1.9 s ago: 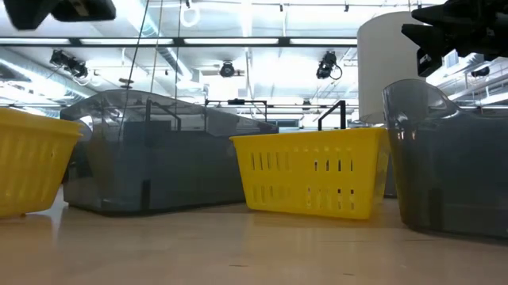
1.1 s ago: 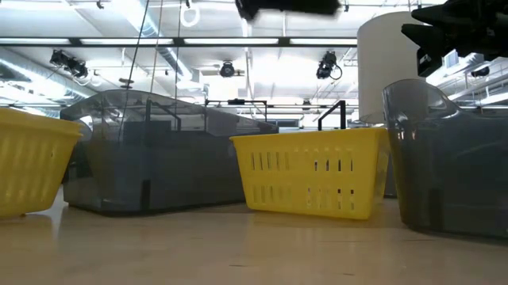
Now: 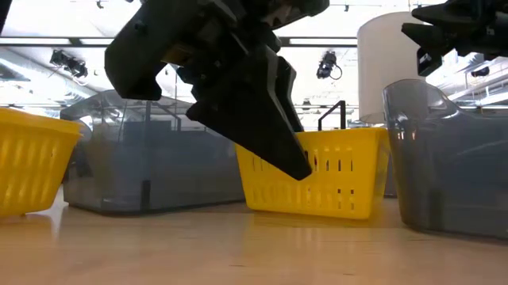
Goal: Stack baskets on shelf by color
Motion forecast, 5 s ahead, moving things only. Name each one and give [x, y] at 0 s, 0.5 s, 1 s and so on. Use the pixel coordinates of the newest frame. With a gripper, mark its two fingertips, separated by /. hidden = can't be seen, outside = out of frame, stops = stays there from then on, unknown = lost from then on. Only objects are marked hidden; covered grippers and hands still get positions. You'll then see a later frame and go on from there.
yellow plastic basket: [311, 173] [320, 133] [234, 71] [138, 24] [28, 37] [23, 46] [19, 65] [12, 119] [11, 141] [10, 139] [14, 121]
yellow plastic basket: [25, 162] [25, 162] [25, 162] [25, 162] [25, 162] [25, 162] [22, 162] [11, 164] [8, 165] [7, 163] [12, 146]
robot's left gripper: [310, 165]/[304, 173] [322, 130]/[322, 130] [286, 27]/[286, 26] outside outside outside outside outside outside outside outside

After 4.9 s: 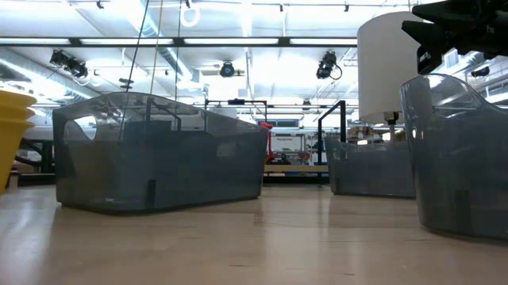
yellow plastic basket: [7, 131] [41, 83] [75, 36] [172, 49] [244, 82] [250, 113] [247, 120] [244, 123] [235, 141] [233, 145] [233, 145]
yellow plastic basket: [5, 156] [41, 105] [77, 54] [173, 61] [244, 89] [250, 118] [247, 125] [244, 128] [235, 144] [233, 148] [233, 148]
robot's left gripper: outside outside [37, 0]/outside [179, 26]/[178, 26] [224, 79]/[223, 79] [244, 112]/[244, 112] [237, 117]/[238, 117] [234, 118]/[234, 118] [219, 138]/[219, 139] [220, 138]/[220, 140] [232, 113]/[232, 115]

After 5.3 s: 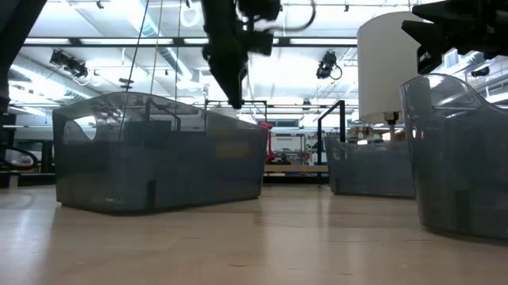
translucent gray basket: [465, 159] [465, 159] [465, 159] [465, 159] [455, 148] [443, 134] [431, 120] [371, 82] [299, 39] [208, 12] [170, 40]
robot's left gripper: [239, 109]/[237, 109] [238, 90]/[231, 83] [363, 6]/outside [377, 33]/outside [397, 118]/[441, 79] [393, 141]/[425, 116] [374, 153]/[377, 151] [379, 104]/[380, 103] [303, 27]/[303, 26] [235, 22]/[234, 22] [226, 52]/[226, 52]

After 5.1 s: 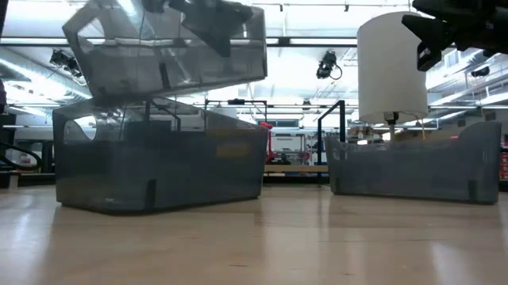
translucent gray basket: [160, 154] [146, 154] [132, 153] [126, 152] stops
translucent gray basket: [167, 48] [147, 50] [134, 94] [129, 127] stops
translucent gray basket: [413, 166] [413, 166] [413, 166] [413, 166] [413, 166] [412, 166] [410, 166] [403, 144] [372, 96] [305, 32] [221, 20]
robot's left gripper: [227, 55]/[227, 55] [221, 74]/[221, 74] [212, 92]/[208, 91] [281, 77]/[278, 72] [318, 136]/[327, 135] [330, 133]/[345, 126] [327, 145]/[340, 141] [325, 150]/[325, 150] [328, 110]/[328, 110] [301, 39]/[302, 38] [247, 33]/[247, 33]

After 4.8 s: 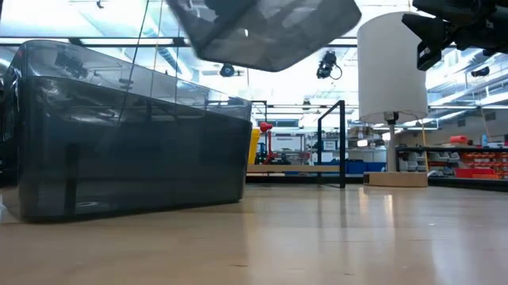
translucent gray basket: [262, 14] [160, 28] [139, 28] [133, 30] [127, 73] [129, 96] [128, 98] [124, 97] stops
robot's left gripper: [269, 29]/[269, 29] [215, 46]/[215, 46] [202, 50]/[202, 50] [201, 49]/[201, 49] [195, 73]/[195, 73] [199, 78]/[191, 72] [160, 35]/[135, 11] [98, 52]/[22, 14] [74, 28]/outside [34, 60]/outside [8, 136]/outside

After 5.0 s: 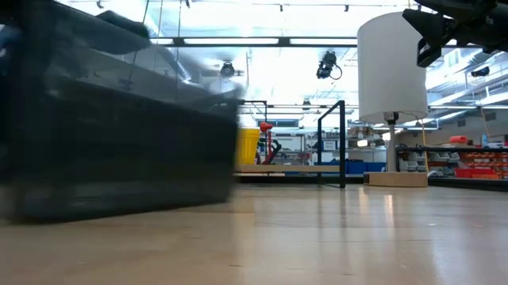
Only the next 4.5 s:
translucent gray basket: [121, 149] [212, 118] [287, 94] [299, 103] [298, 109] [296, 131] [294, 138] [292, 142] stops
translucent gray basket: [121, 123] [209, 100] [280, 82] [294, 92] [294, 100] [292, 123] [292, 129] [292, 133] stops
translucent gray basket: [123, 93] [205, 77] [272, 67] [288, 78] [290, 89] [287, 114] [291, 119] [293, 123] stops
robot's left gripper: [8, 136]/outside [186, 105]/[184, 105] [292, 69]/[292, 69] [308, 76]/[308, 76] [307, 93]/[307, 92] [304, 121]/[305, 121] [299, 123]/[302, 124] [299, 120]/[302, 122] [298, 116]/[301, 119] [296, 66]/[297, 66]

